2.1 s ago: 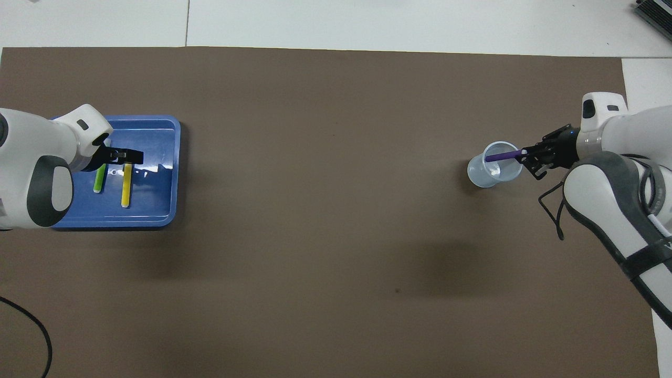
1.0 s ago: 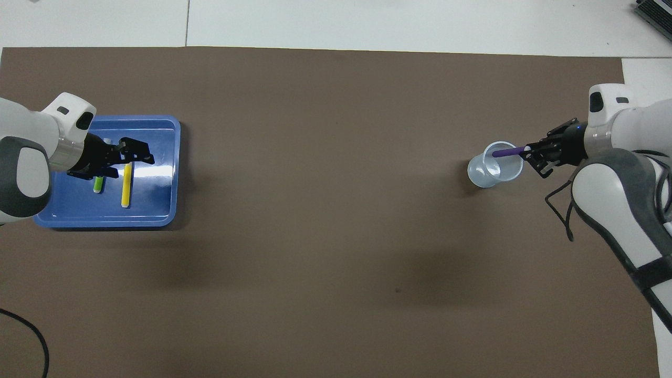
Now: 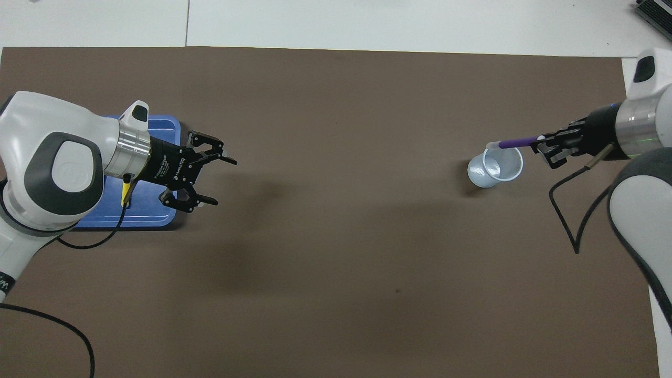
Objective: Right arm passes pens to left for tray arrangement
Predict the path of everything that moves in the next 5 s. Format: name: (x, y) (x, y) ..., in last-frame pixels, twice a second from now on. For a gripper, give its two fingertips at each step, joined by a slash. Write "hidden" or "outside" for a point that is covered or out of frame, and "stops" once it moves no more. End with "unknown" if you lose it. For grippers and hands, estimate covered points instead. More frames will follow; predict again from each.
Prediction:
purple pen: (517, 143) (439, 142) (402, 144) (371, 146) (353, 154) (343, 162) (337, 163) (331, 162) (316, 164) (281, 172) (233, 178)
robot's left gripper: (232, 162)/(214, 199) (273, 166)/(260, 205) (308, 151)/(302, 194) (335, 145)/(336, 189) (339, 141)/(344, 184) (361, 159)/(363, 178) (359, 163)/(360, 169) (355, 164)/(355, 167) (336, 168)/(336, 171) (300, 180)/(299, 183) (256, 184)/(254, 186)
robot's right gripper: (542, 141)/(535, 147) (456, 145)/(446, 147) (412, 144)/(403, 144) (379, 151)/(370, 151) (367, 158)/(358, 157) (364, 160)/(354, 159) (359, 160)/(350, 159) (355, 162)/(345, 162) (340, 173)/(330, 172) (353, 166)/(333, 164) (379, 159)/(332, 154)

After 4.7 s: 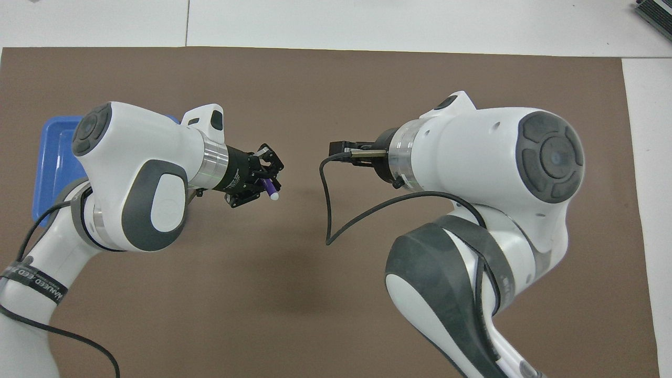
purple pen: (264, 176) (205, 178) (155, 169) (133, 163) (139, 156) (141, 158) (149, 162) stops
robot's left gripper: (280, 183)/(278, 185) (219, 180)/(217, 182) (165, 173)/(163, 174) (136, 166)/(133, 166) (147, 158)/(145, 158) (154, 159)/(145, 160) (163, 159)/(132, 160) (156, 150)/(118, 152) (136, 139)/(89, 140) (120, 126)/(67, 126) (128, 129)/(75, 128)
robot's right gripper: (375, 157)/(337, 153) (379, 159)/(332, 154) (392, 147)/(345, 143) (457, 125)/(412, 128) (480, 126)/(436, 132) (513, 133)/(469, 138) (555, 152)/(507, 157) (595, 153)/(539, 159) (621, 147)/(561, 151) (620, 147)/(559, 152) (634, 147)/(573, 150)

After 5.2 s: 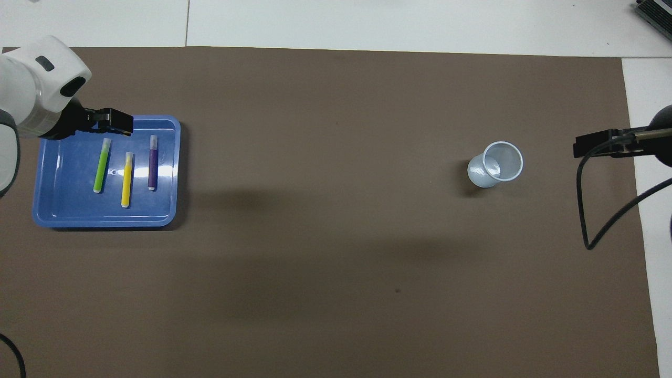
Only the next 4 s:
robot's left gripper: (126, 129)/(73, 128) (124, 129)/(71, 128) (101, 125)/(45, 126) (88, 122)/(29, 124) (99, 123)/(40, 123) (94, 123)/(35, 124) (95, 123)/(35, 124) (97, 123)/(43, 131) (88, 125)/(32, 134)
robot's right gripper: (640, 148)/(579, 150) (645, 149)/(583, 151) (643, 156)/(582, 158) (648, 157)/(585, 159) (654, 175)/(591, 176) (634, 192)/(578, 191) (608, 200)/(556, 199) (596, 200)/(546, 200) (601, 200)/(551, 200)

